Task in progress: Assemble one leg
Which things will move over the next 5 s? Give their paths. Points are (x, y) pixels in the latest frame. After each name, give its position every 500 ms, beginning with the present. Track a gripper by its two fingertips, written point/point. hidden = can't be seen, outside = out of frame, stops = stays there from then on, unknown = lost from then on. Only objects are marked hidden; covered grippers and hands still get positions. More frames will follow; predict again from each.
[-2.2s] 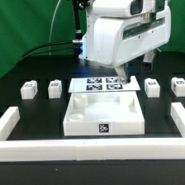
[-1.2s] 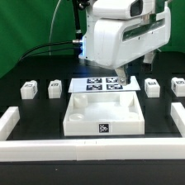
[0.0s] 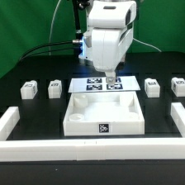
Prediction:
white square tabletop: (104, 113) (104, 113) (104, 113) (104, 113) (106, 113) (109, 112) (111, 113) (116, 115) (133, 120) (139, 122) (140, 123)
gripper: (112, 82)/(119, 70) (106, 84)/(105, 74) (100, 95)/(96, 83) (99, 101)/(96, 88) (98, 100)/(96, 93) (97, 97)/(96, 96) (97, 97)/(97, 96) (107, 99)/(107, 98) (120, 103)/(119, 102) (126, 106)/(126, 105) (126, 111)/(125, 101)

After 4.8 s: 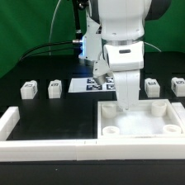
gripper: (126, 109)/(125, 103) (127, 113)/(124, 99) (127, 101)/(125, 89) (122, 86)/(124, 75) (116, 86)/(129, 76) (127, 81)/(151, 76) (155, 77)/(180, 74) (167, 77)/outside (161, 73)/outside (166, 76)/outside (166, 84)/outside

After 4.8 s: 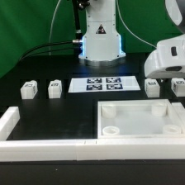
white table leg: (179, 87) (179, 87) (179, 87) (180, 87) (180, 87) (175, 72) (176, 63) (177, 62) (178, 64) (177, 69) (174, 75)
gripper: (167, 81)/outside (168, 85)/outside (169, 88)/outside (174, 88)/outside (176, 88)/outside (171, 72)/(182, 71) (169, 59)/(181, 59) (172, 63)/(183, 62) (174, 61)/outside (174, 63)/outside (163, 75)/(176, 73)

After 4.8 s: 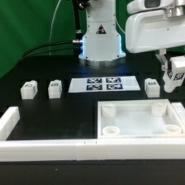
white table leg: (175, 74) (173, 78) (171, 83) (170, 86) (170, 88) (170, 93) (172, 101) (174, 106) (175, 107) (172, 109) (169, 108)
gripper: (169, 70)/(182, 68) (161, 75)/(174, 72) (160, 75)/(173, 73) (162, 80)/(177, 78) (161, 80)/(177, 79) (165, 89)/(179, 87) (164, 96)/(179, 94) (168, 97)/(182, 95) (166, 103)/(180, 100) (165, 104)/(180, 101) (157, 103)/outside

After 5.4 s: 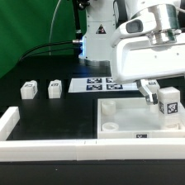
gripper: (156, 103)/outside (155, 103)/outside (152, 108)/(183, 101) (156, 106)/outside (160, 105)/(183, 98) (165, 104)/(179, 100) (162, 103)/(178, 102) (162, 102)/(176, 104) (166, 101)/(174, 106) (162, 99)/(181, 108) (157, 102)/outside

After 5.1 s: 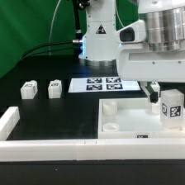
gripper: (157, 103)/outside (157, 106)/outside (163, 105)/(182, 102) (164, 105)/(180, 102) (163, 104)/(180, 104) (164, 103)/(178, 105) (169, 103)/(177, 107) (171, 102)/(178, 108) (164, 101)/(183, 110) (158, 104)/outside (157, 107)/outside

